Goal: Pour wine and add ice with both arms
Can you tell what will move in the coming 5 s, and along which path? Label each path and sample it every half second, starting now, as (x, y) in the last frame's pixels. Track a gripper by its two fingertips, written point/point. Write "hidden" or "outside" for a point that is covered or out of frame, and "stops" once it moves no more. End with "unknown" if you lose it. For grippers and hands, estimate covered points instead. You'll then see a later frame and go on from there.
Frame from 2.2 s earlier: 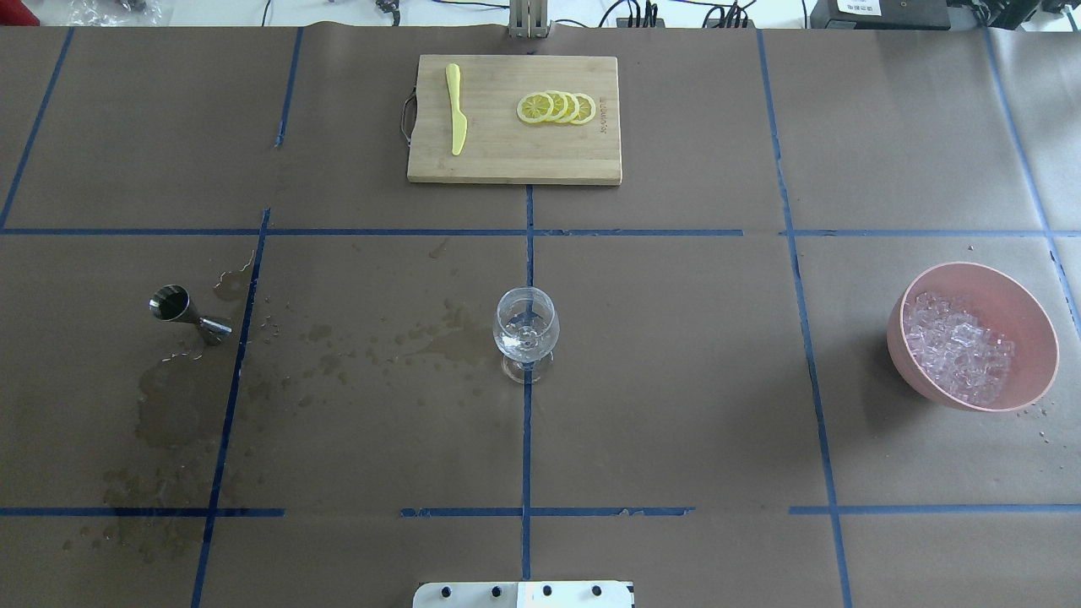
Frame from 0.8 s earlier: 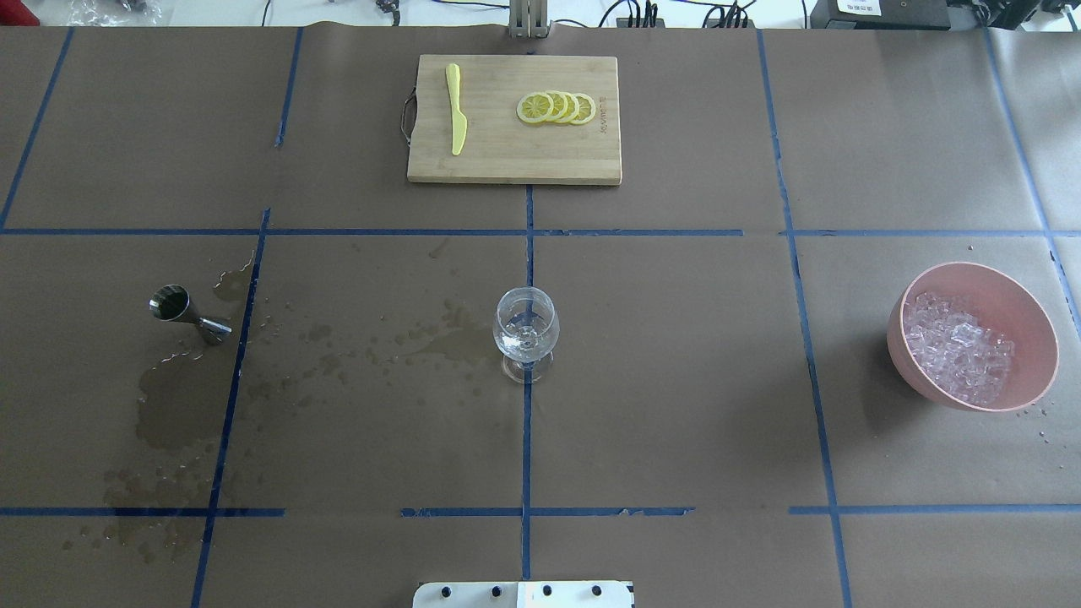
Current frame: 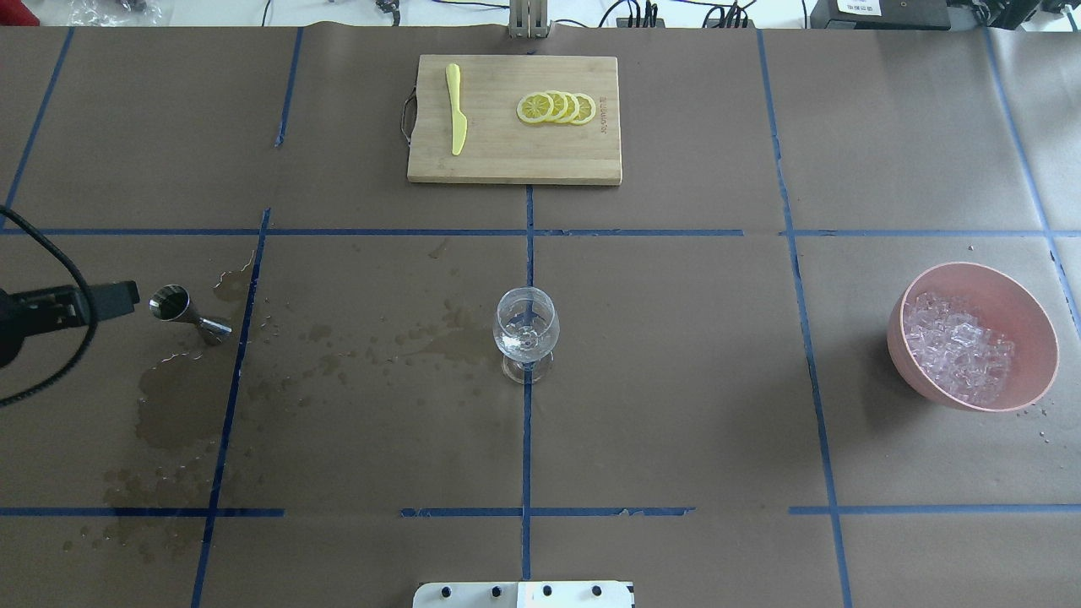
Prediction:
robot's left gripper: (46, 302)/(133, 293) (93, 349)/(177, 337) (95, 347)/(175, 334) (139, 344)/(208, 330) (146, 343)/(214, 330) (155, 342)/(222, 329) (157, 332)/(223, 319) (161, 317)/(222, 304) (163, 301)/(209, 291) (177, 299)/(220, 289) (183, 296)/(216, 288)

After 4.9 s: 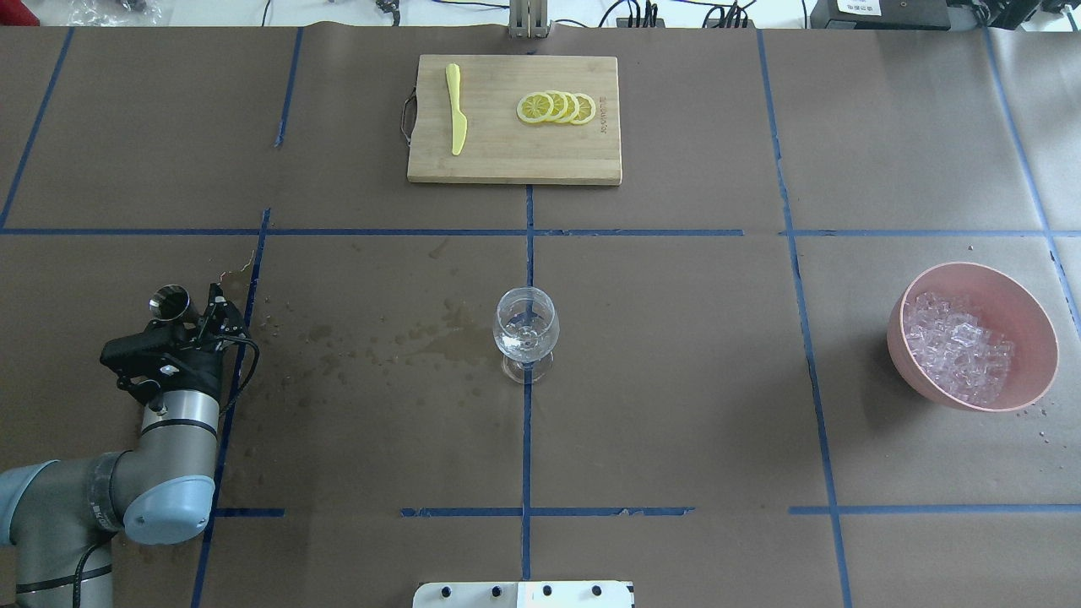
steel jigger: (189, 314) (188, 288) (187, 241) (230, 199) (288, 176) (339, 175) (393, 194) (440, 213) (445, 235) (449, 258) (450, 269)
robot's left gripper: (183, 296)/(217, 288) (192, 281)/(205, 278) (191, 234)/(206, 231) (243, 190)/(259, 187) (295, 168)/(312, 167) (340, 159)/(356, 160) (405, 189)/(421, 192) (439, 216)/(456, 221) (456, 247)/(473, 254) (438, 238)/(453, 247) (440, 246)/(453, 257)
robot's right gripper: outside outside outside (1013, 189)/(1078, 198) (941, 206)/(1013, 215) (938, 239)/(1007, 252) (947, 257)/(1015, 270) (937, 265)/(1004, 280) (917, 270)/(982, 288) stops

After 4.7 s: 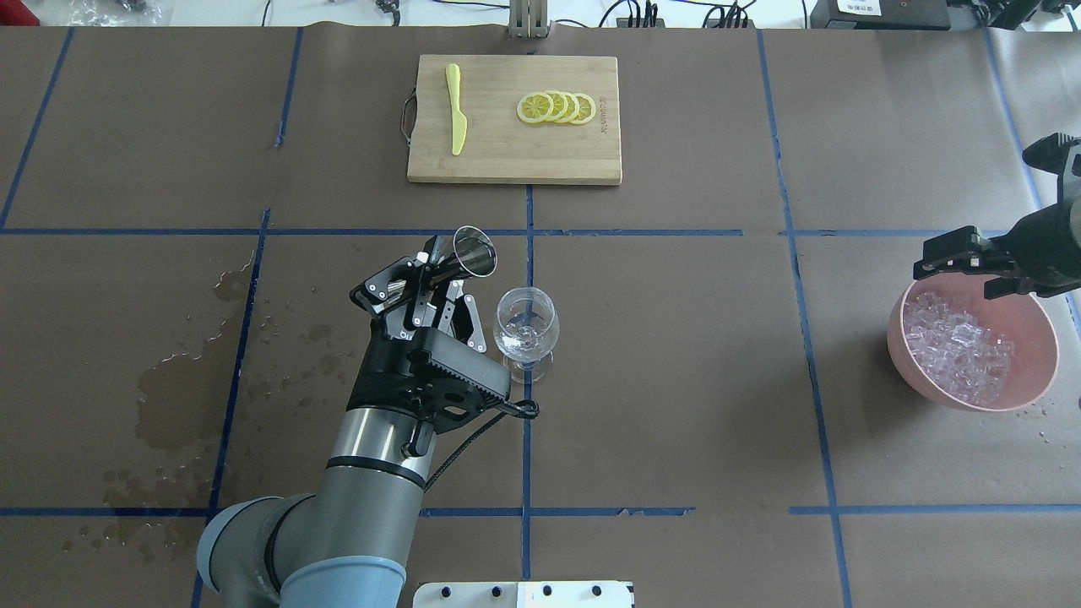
steel jigger: (451, 265) (449, 271) (448, 277) (446, 284) (442, 286) (441, 290) (435, 293) (424, 293) (402, 293) (356, 291) (310, 289)
robot's left gripper: (437, 240)/(452, 250) (441, 248)/(452, 259) (441, 249)/(450, 260) (442, 248)/(449, 260) (443, 248)/(447, 259) (442, 251)/(445, 262) (440, 251)/(444, 262) (429, 260)/(438, 270) (389, 259)/(405, 267) (349, 256)/(367, 261) (305, 253)/(324, 256)

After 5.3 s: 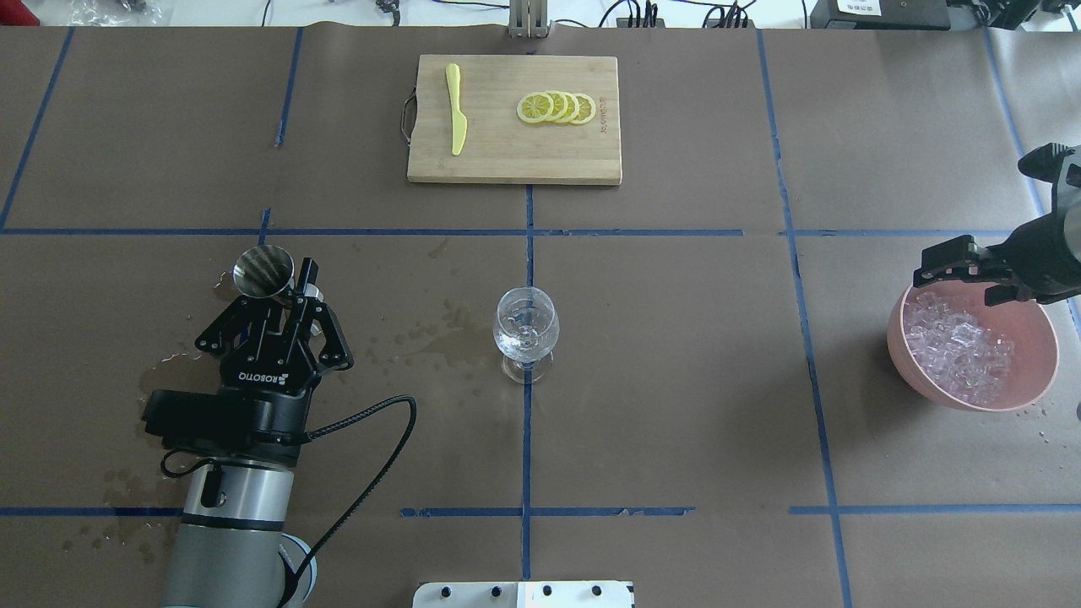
steel jigger: (279, 287) (259, 298) (237, 306) (226, 309) (214, 312) (211, 312) (204, 319) (196, 328) (188, 336) (192, 344) (195, 350)
robot's left gripper: (290, 259)/(309, 261) (264, 273)/(283, 275) (245, 278)/(264, 281) (227, 281)/(245, 285) (222, 282)/(241, 286) (220, 283)/(239, 286) (216, 288)/(234, 291) (204, 302)/(221, 307) (212, 313)/(228, 318) (221, 331)/(235, 336) (216, 332)/(230, 337)
robot's right gripper: (914, 281)/(980, 297) (932, 295)/(1000, 310) (947, 306)/(1012, 320) (938, 318)/(1002, 333) (933, 328)/(994, 341) (949, 334)/(968, 338) (953, 326)/(972, 330) (953, 322)/(972, 326) stops

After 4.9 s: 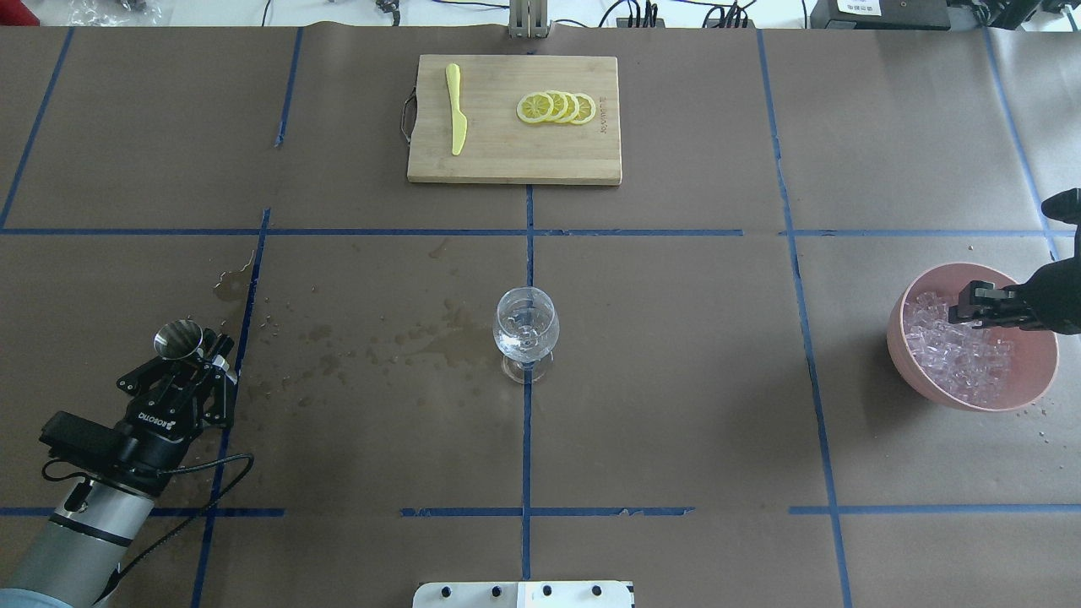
steel jigger: (196, 351) (191, 339) (134, 322) (72, 304) (86, 305) (82, 300) (73, 296) (94, 300) (116, 304) (137, 309) (143, 314)
robot's left gripper: (216, 332)/(230, 337) (206, 319)/(221, 324) (140, 300)/(155, 306) (96, 289)/(112, 295) (114, 295)/(129, 299) (102, 286)/(118, 289) (90, 280)/(106, 282) (112, 286)/(128, 288) (127, 288)/(143, 290) (152, 292)/(166, 292) (154, 297)/(168, 297)

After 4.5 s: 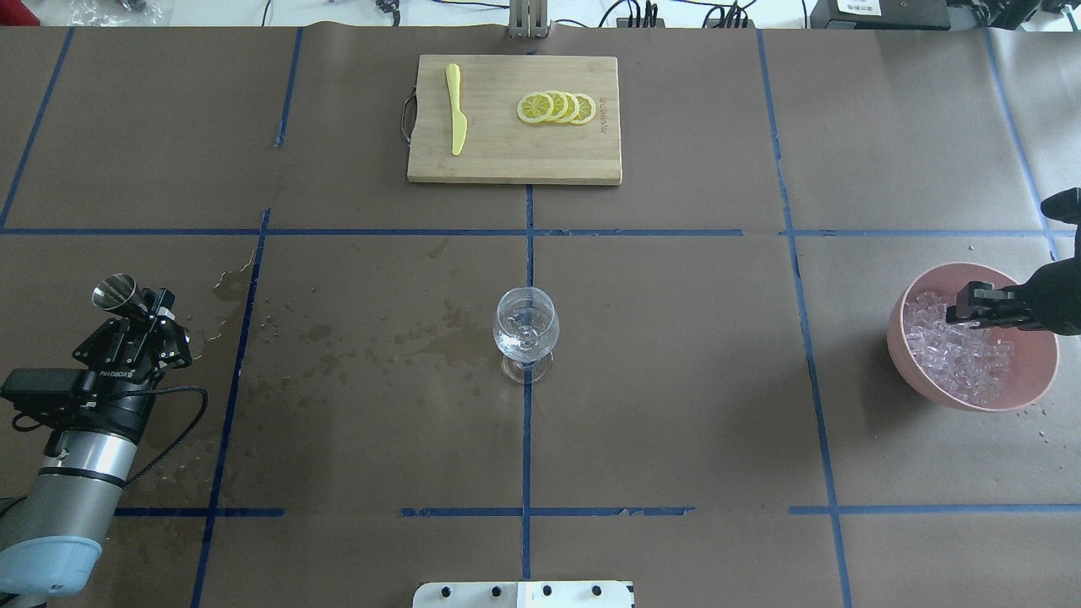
steel jigger: (138, 309) (143, 314) (148, 319) (152, 323) (154, 328) (156, 332) (160, 338) (164, 343) stops
robot's left gripper: (153, 292)/(167, 292) (154, 297)/(168, 297) (158, 302)/(172, 302) (163, 309)/(177, 310) (165, 313)/(178, 313) (165, 315)/(180, 316) (164, 318)/(184, 319) (165, 320)/(186, 321) (156, 322)/(194, 324) (151, 332)/(213, 336) (139, 337)/(204, 346)

